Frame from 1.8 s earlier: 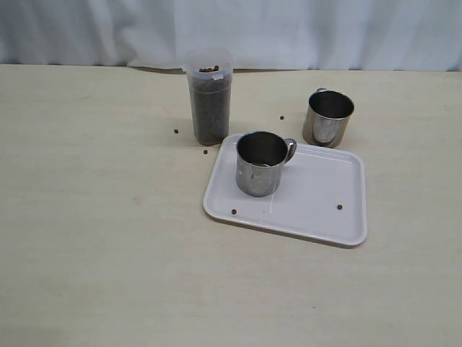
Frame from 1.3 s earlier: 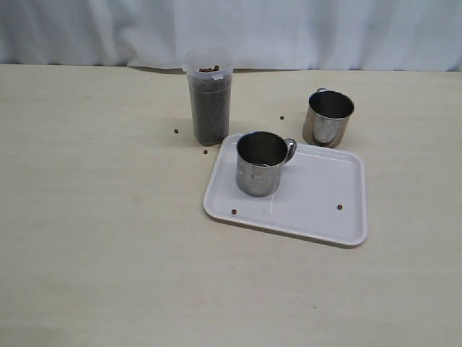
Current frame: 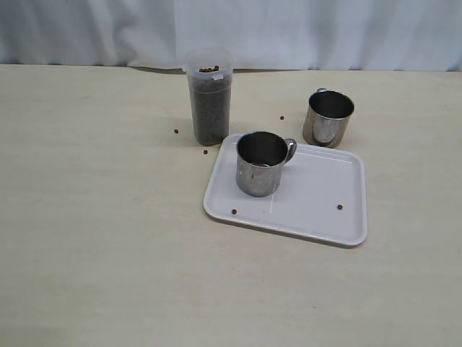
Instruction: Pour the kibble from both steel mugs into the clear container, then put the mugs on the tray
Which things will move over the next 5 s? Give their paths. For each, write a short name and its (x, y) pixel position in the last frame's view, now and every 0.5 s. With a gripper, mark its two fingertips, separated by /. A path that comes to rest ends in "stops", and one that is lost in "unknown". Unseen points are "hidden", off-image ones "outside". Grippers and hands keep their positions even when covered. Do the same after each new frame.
steel mug: (328, 118) (328, 118) (328, 118) (328, 118) (328, 118) (328, 118) (324, 117) (319, 116) (323, 114) (333, 104) (341, 125)
robot's right gripper: outside outside outside outside outside outside (354, 114)/(395, 100) (306, 116)/(338, 101) (309, 114)/(342, 104) (313, 113)/(342, 103) (331, 130)/(363, 119)

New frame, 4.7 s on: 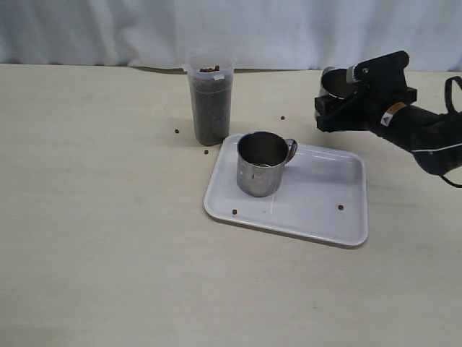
steel mug: (339, 98) (341, 143) (335, 151) (329, 158) (323, 166) stops
robot's right gripper: (322, 102)/(353, 91) (325, 145)/(357, 134) (304, 166)/(331, 151) (313, 151)/(349, 135) (375, 177)/(413, 165) outside outside outside outside outside outside

